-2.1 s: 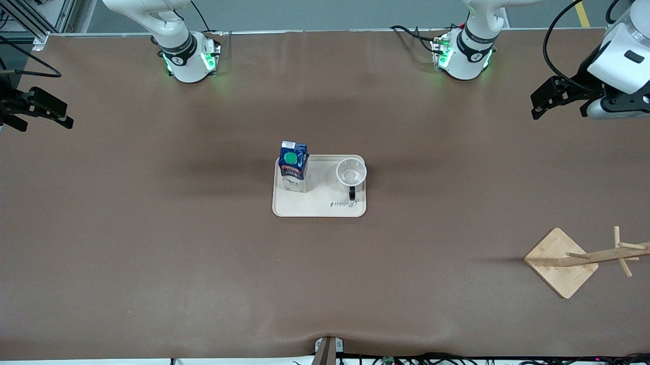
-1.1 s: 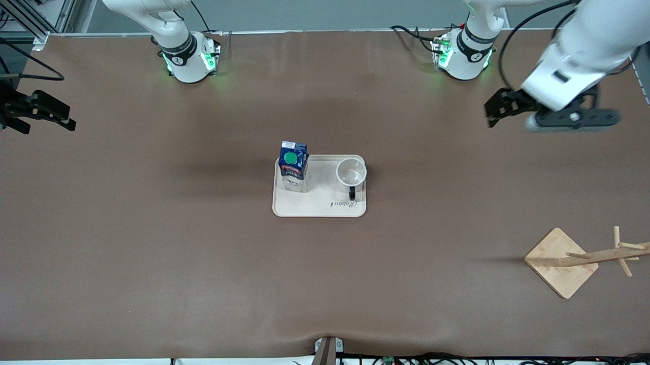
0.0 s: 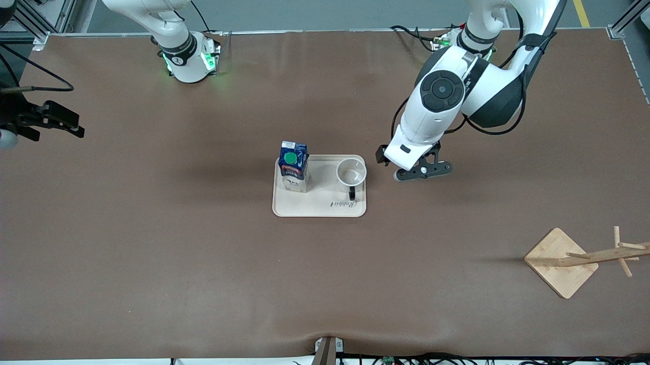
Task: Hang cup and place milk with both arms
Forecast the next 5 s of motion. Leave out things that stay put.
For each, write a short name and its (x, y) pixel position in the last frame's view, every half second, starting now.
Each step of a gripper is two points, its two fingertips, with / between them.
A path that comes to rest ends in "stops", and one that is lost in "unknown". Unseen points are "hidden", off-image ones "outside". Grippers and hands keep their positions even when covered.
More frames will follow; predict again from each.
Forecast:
robot's left gripper: (387, 162)/(418, 157) (390, 164)/(422, 159) (392, 166)/(424, 160) (424, 167)/(460, 161) (429, 167)/(465, 161) (411, 164)/(446, 159) (364, 164)/(395, 158) (357, 165)/(385, 160) (352, 169)/(374, 164) (356, 168)/(365, 166) (358, 169)/(360, 169)
robot's right gripper: (42, 138)/(83, 134) (62, 148)/(101, 144) (62, 148)/(101, 144) (63, 148)/(102, 144) (63, 148)/(102, 144) (63, 148)/(102, 144) (63, 148)/(102, 144) (67, 150)/(105, 146) (76, 152)/(114, 146) (92, 153)/(129, 148) (117, 152)/(153, 149)

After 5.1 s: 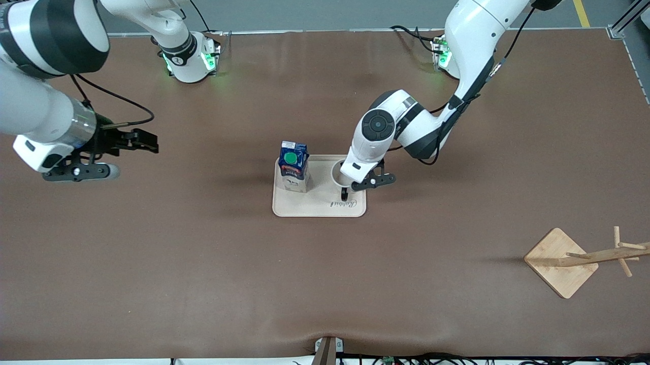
blue and white milk carton: (294, 166) (294, 166) (294, 166) (294, 166) (294, 166) (294, 166) (294, 166) (294, 166) (294, 166) (288, 166) (260, 168)
white smiley mug: (345, 176) (365, 184) (404, 197) (458, 211) (504, 222) (546, 230) (577, 230) (597, 221) (602, 220) (606, 223) (608, 248)
robot's left gripper: (358, 170)/(360, 169) (370, 174)/(372, 173) (414, 185)/(416, 184) (469, 197)/(471, 196) (518, 207)/(520, 206) (562, 216)/(564, 214) (583, 213)/(585, 212) (607, 205)/(608, 203) (610, 205)/(612, 203) (616, 207)/(618, 206) (610, 216)/(621, 204)
robot's right gripper: (121, 152)/(157, 149) (155, 154)/(190, 153) (200, 153)/(234, 155) (247, 149)/(280, 152) (269, 149)/(300, 152) (275, 150)/(306, 154) (276, 153)/(306, 156) (279, 154)/(308, 157) (283, 156)/(304, 158) (276, 151)/(297, 154) (244, 153)/(267, 158)

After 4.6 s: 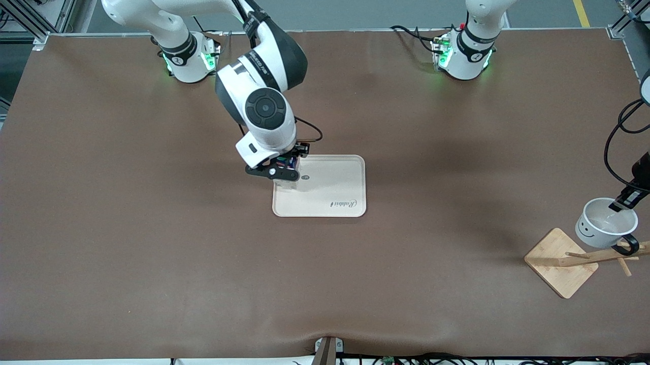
blue and white milk carton: (286, 165) (252, 169) (222, 176) (192, 183) (160, 188) (141, 187) (133, 181) (135, 178) stops
white smiley mug: (606, 224) (608, 255) (607, 254) (606, 252) (608, 248) (607, 245) (607, 250) (607, 253) (607, 253) (607, 248) (607, 247)
robot's left gripper: (615, 209)/(616, 207) (609, 218)/(622, 203) (592, 214)/(619, 195) (581, 185)/(617, 169) (567, 157)/(607, 143) (547, 137)/(591, 125) (549, 136)/(593, 126) (548, 127)/(592, 121) stops
robot's right gripper: (273, 151)/(295, 154) (233, 154)/(255, 159) (205, 160)/(228, 165) (166, 172)/(189, 176) (134, 179)/(157, 182) (113, 181)/(135, 182) (105, 172)/(126, 173) (109, 172)/(130, 172) (111, 171)/(131, 171) (114, 172)/(133, 172) (107, 172)/(136, 172)

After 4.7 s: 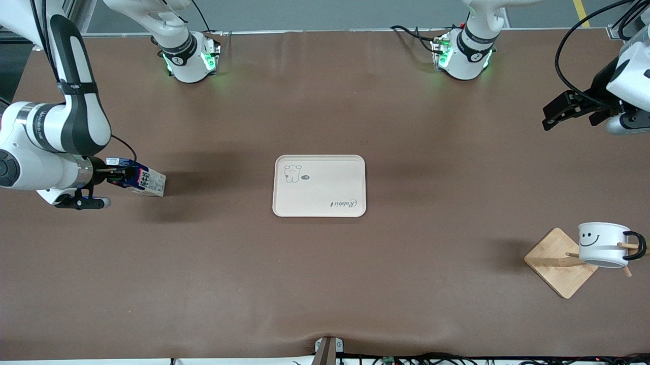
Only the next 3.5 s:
robot's right gripper: (113, 172)/(134, 172) (107, 172)/(136, 172) (106, 173)/(135, 173) (87, 187)/(119, 187) (76, 196)/(110, 195) (56, 184)/(94, 182) (39, 144)/(81, 140) (37, 126)/(79, 122)

